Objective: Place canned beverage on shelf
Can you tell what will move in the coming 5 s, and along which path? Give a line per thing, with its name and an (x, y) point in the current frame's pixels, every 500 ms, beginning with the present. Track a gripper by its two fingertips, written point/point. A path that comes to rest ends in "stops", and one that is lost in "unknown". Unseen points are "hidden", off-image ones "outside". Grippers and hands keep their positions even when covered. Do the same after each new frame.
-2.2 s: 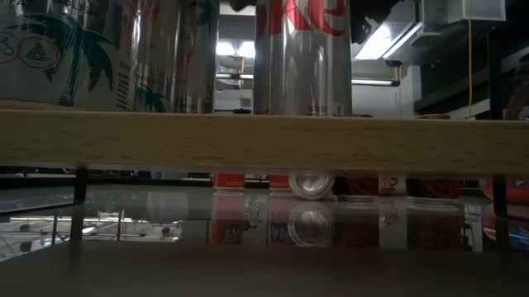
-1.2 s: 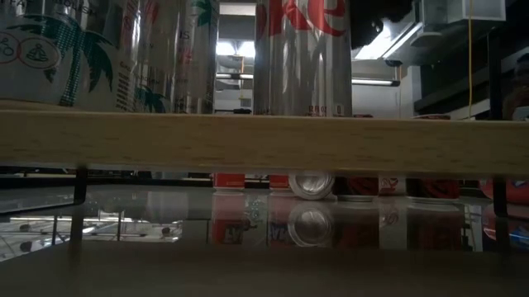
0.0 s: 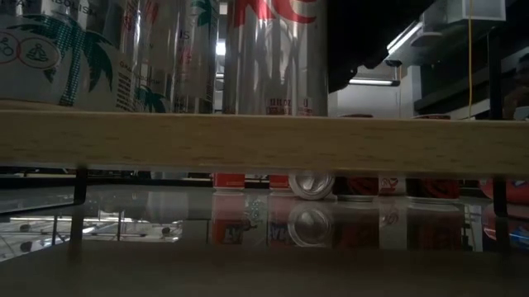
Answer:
black robot gripper: (291, 87)/(309, 96) (290, 69)/(306, 78) outside outside outside outside outside outside outside outside outside

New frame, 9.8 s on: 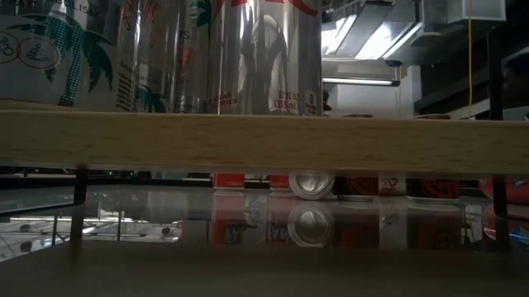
silver Diet Coke can: (264, 46) (264, 46) (264, 46) (264, 46) (264, 46) (264, 46) (264, 46) (250, 41) (240, 37) (232, 35) (223, 32)

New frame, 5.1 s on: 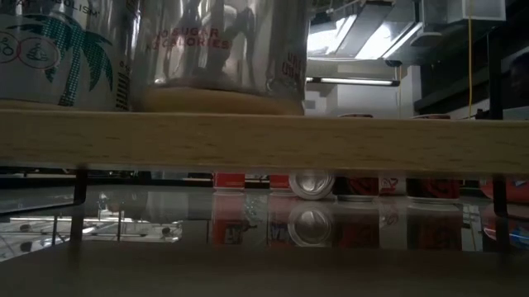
black robot gripper: outside outside outside outside outside outside outside outside outside (371, 115)/(379, 109) (391, 159)/(376, 154)

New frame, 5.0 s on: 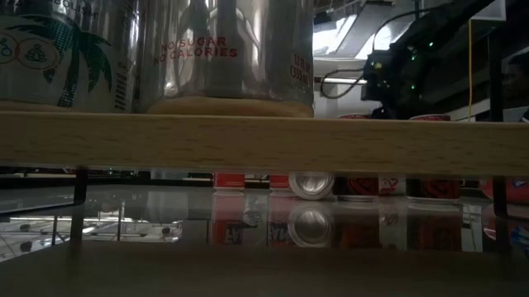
silver can with red lettering: (388, 178) (388, 178) (388, 178) (388, 178) (388, 178) (382, 166) hidden hidden (326, 119) (299, 103) (285, 83)
black robot gripper: (391, 159)/(376, 154) (401, 177)/(380, 172) (401, 180)/(381, 174) (401, 182)/(381, 177) (401, 185)/(382, 180) (390, 173)/(375, 170) (374, 162)/(362, 160) (359, 148)/(350, 148) (333, 126)/(327, 128) (311, 109)/(306, 112) (293, 88)/(288, 94)

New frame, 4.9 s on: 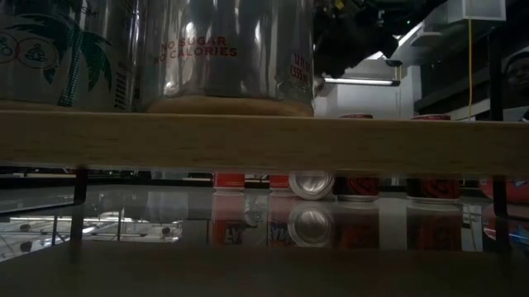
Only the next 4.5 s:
silver can with red lettering: (286, 86) (279, 74) hidden hidden hidden hidden hidden hidden hidden hidden
black robot gripper: (294, 91)/(289, 96) (288, 79)/(281, 85) (279, 68)/(272, 75) (274, 59)/(265, 68) (273, 56)/(264, 65) (275, 54)/(266, 64) stops

